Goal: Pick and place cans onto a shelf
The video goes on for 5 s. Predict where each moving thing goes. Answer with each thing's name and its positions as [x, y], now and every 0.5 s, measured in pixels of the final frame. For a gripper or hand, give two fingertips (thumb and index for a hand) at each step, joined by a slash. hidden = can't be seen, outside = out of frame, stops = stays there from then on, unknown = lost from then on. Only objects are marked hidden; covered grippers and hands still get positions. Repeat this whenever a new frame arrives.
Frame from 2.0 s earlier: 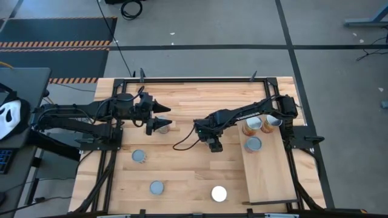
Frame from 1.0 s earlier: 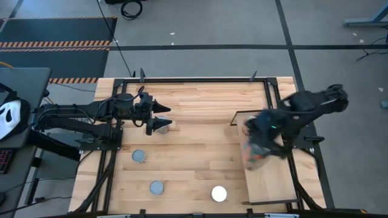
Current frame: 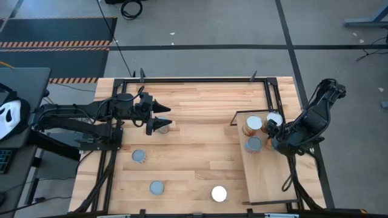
tall can with pale label: [162, 125] [162, 125] [162, 125] [162, 125] [162, 125] [162, 125] [162, 125] [162, 125] [165, 126] [172, 128] [179, 130]
robot's left gripper: [171, 110]/[172, 121] [171, 110]/[172, 121] [171, 110]/[172, 121] [171, 110]/[172, 121] [172, 101]/[173, 117] [171, 103]/[172, 115] [159, 115]/[164, 126] [143, 113]/[149, 125] [154, 114]/[154, 127] [175, 122]/[173, 135] [180, 124]/[181, 137]
robot's right gripper: [281, 146]/[269, 138] [282, 147]/[269, 137] [282, 145]/[272, 130] [263, 129]/[261, 117] [218, 130]/[219, 118] [197, 111]/[199, 100] [195, 95]/[197, 86] [195, 95]/[198, 85] [188, 105]/[191, 96] [191, 117]/[194, 108] [192, 126]/[193, 115]

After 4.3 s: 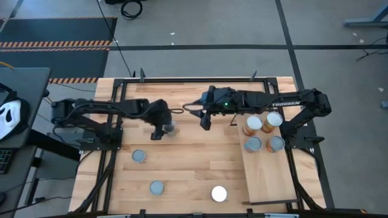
tall can with pale label: [169, 127] [176, 129] [183, 131] [190, 133] [191, 133] [191, 133] [192, 132] [192, 129] [209, 144] [244, 163] [259, 164]
robot's left gripper: [170, 120]/[168, 133] [178, 121]/[177, 134] [186, 125]/[187, 138] [189, 125]/[190, 138] [189, 126]/[190, 138] [181, 120]/[182, 135] [166, 107]/[169, 122] [168, 108]/[174, 120] [172, 105]/[174, 117] [179, 111]/[179, 125] [188, 117]/[188, 130]
robot's right gripper: [190, 112]/[193, 103] [190, 123]/[191, 111] [197, 135]/[196, 122] [202, 140]/[201, 125] [196, 134]/[196, 119] [192, 139]/[192, 123] [191, 135]/[191, 120] [191, 134]/[191, 122] [201, 142]/[196, 128] [258, 176]/[245, 164] [264, 170]/[253, 157]

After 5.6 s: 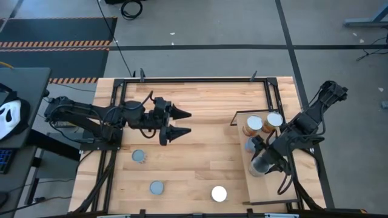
tall can with shiny lid: [219, 194] [219, 194] [219, 194] [219, 194] [219, 194] hidden hidden [227, 202] [281, 192] [290, 174] [283, 163]
robot's right gripper: [265, 173]/[253, 162] [267, 174]/[252, 159] [252, 170]/[241, 153] [230, 191]/[220, 172] [224, 199]/[214, 184] [225, 202]/[215, 186] [222, 200]/[213, 185] [227, 202]/[218, 188] [298, 205]/[276, 194] [300, 178]/[287, 162] [287, 169]/[280, 153]

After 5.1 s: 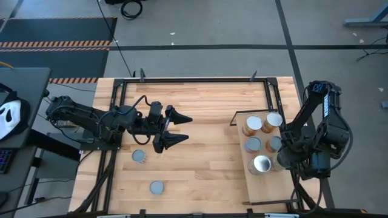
short can with grey lid: [139, 156] [139, 156] [139, 156] [139, 156] [139, 156] [139, 156] [139, 156] [139, 156] [153, 152] [168, 147] [173, 145]
robot's left gripper: [192, 120]/[188, 136] [192, 120]/[188, 136] [192, 120]/[188, 136] [192, 120]/[188, 136] [193, 118]/[187, 136] [174, 107]/[174, 123] [130, 138]/[135, 150] [121, 157]/[122, 165] [126, 158]/[126, 160] [158, 151]/[158, 151] [163, 144]/[163, 145]
robot's right gripper: [286, 168]/[279, 152] [292, 170]/[283, 152] [266, 157]/[263, 138] [233, 144]/[230, 126] [217, 114]/[216, 96] [207, 104]/[208, 88] [192, 106]/[195, 91] [182, 129]/[186, 114] [177, 137]/[182, 123] [180, 136]/[182, 120] [185, 139]/[186, 124]

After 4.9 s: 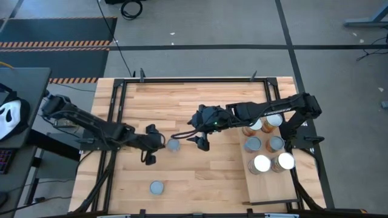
short can with grey lid: [173, 145] [173, 145] [173, 145] [173, 145] [174, 145] [189, 154] [247, 193] [258, 190] [261, 187] stops
tall orange can: [272, 123] [268, 122] [262, 121] [260, 120] [260, 120] [260, 120] [260, 120] [260, 120] [260, 120] [260, 120] hidden
human hand: outside outside outside outside outside outside [281, 25]/[275, 28] [329, 101]/[322, 102] [353, 157]/[347, 157] outside outside
robot's left gripper: [165, 147]/[165, 147] [151, 133]/[152, 138] [151, 129]/[153, 138] [153, 126]/[154, 134] [151, 124]/[152, 131] [147, 117]/[147, 126] stops
robot's right gripper: [187, 139]/[189, 124] [169, 148]/[170, 132] [169, 152]/[170, 136] [175, 152]/[177, 138] [171, 148]/[173, 138] [180, 156]/[179, 143] [252, 200]/[239, 188] [269, 196]/[254, 191] [273, 193]/[258, 189] [266, 195]/[248, 185] [241, 130]/[247, 115]

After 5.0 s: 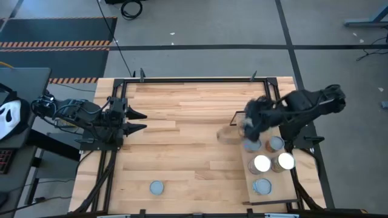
tall orange can: hidden hidden [262, 120] [263, 120] [263, 121] [266, 121] [270, 122] stops
robot's left gripper: [147, 117]/[147, 126] [147, 117]/[147, 126] [147, 116]/[147, 124] [147, 118]/[146, 126] [153, 124]/[151, 131] [160, 125]/[159, 131] stops
robot's right gripper: [241, 130]/[247, 115] [249, 124]/[260, 115] [251, 122]/[263, 115] [249, 114]/[258, 108] [259, 117]/[261, 114] [261, 116]/[262, 116] [268, 118]/[268, 118] [249, 123]/[249, 123] [256, 116]/[256, 116] [259, 113]/[260, 113] [271, 119]/[271, 118]

